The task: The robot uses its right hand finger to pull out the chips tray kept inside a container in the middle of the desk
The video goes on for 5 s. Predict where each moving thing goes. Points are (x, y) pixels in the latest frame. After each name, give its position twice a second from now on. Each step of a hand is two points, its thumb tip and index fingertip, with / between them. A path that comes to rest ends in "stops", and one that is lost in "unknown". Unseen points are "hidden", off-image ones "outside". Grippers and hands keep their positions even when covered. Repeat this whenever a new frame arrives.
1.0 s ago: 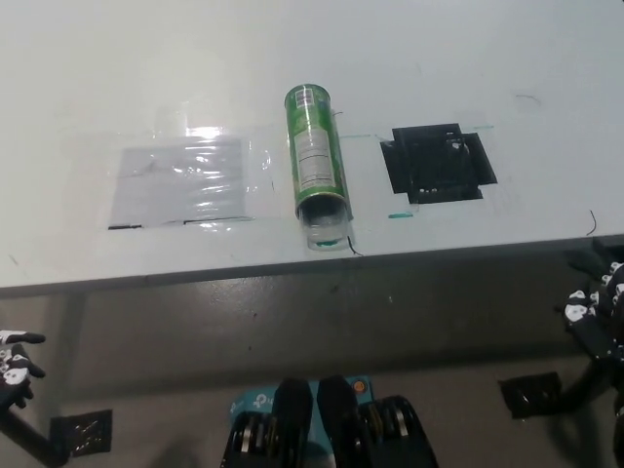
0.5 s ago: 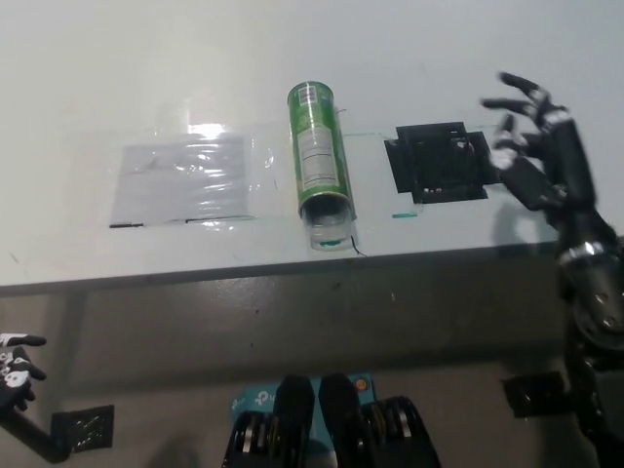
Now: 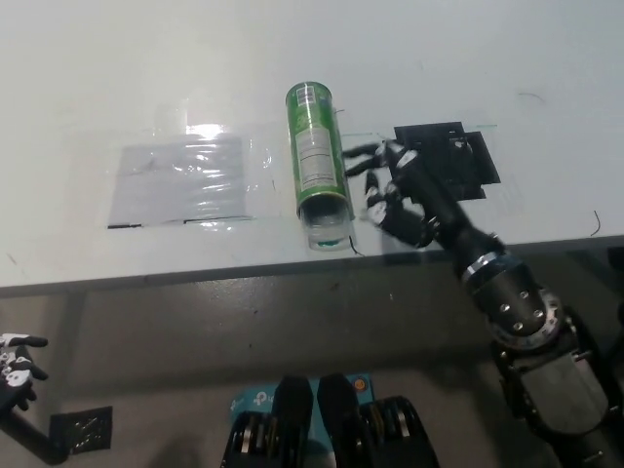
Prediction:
clear plastic chips tray: (320, 182) (320, 182) (320, 182) (319, 183) (318, 188) (318, 201) (321, 217) (326, 236) (326, 245) stops
left robot hand: (47, 377)/(48, 342) (48, 377)/(49, 342) (49, 377)/(50, 341) (48, 373)/(50, 337) (47, 365)/(48, 330) (45, 358)/(45, 323) (47, 358)/(48, 324) (48, 359)/(49, 325) (47, 365)/(49, 330) (45, 370)/(47, 335) (43, 373)/(46, 339)
right robot hand: (371, 173)/(345, 175) (339, 217)/(317, 222) (345, 213)/(324, 218) (352, 222)/(330, 224) (352, 242)/(326, 240) (349, 268)/(319, 263) (355, 295)/(325, 282) (368, 314)/(336, 299) (365, 301)/(341, 255) (402, 268)/(380, 216) (495, 259)/(489, 200)

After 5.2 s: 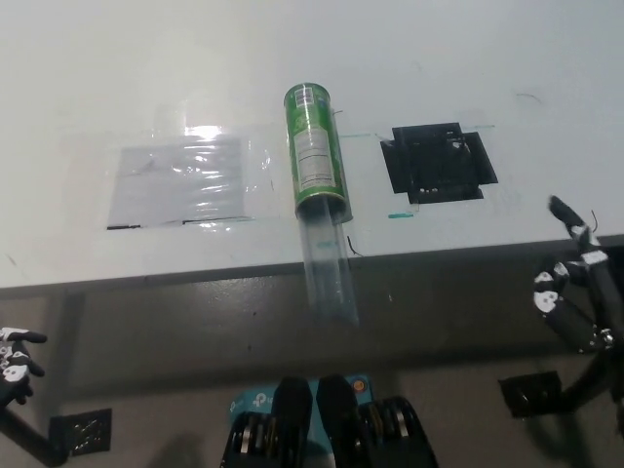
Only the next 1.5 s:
right robot hand: (546, 261)/(552, 200) (561, 281)/(536, 260) (562, 285)/(540, 270) (570, 281)/(550, 263)

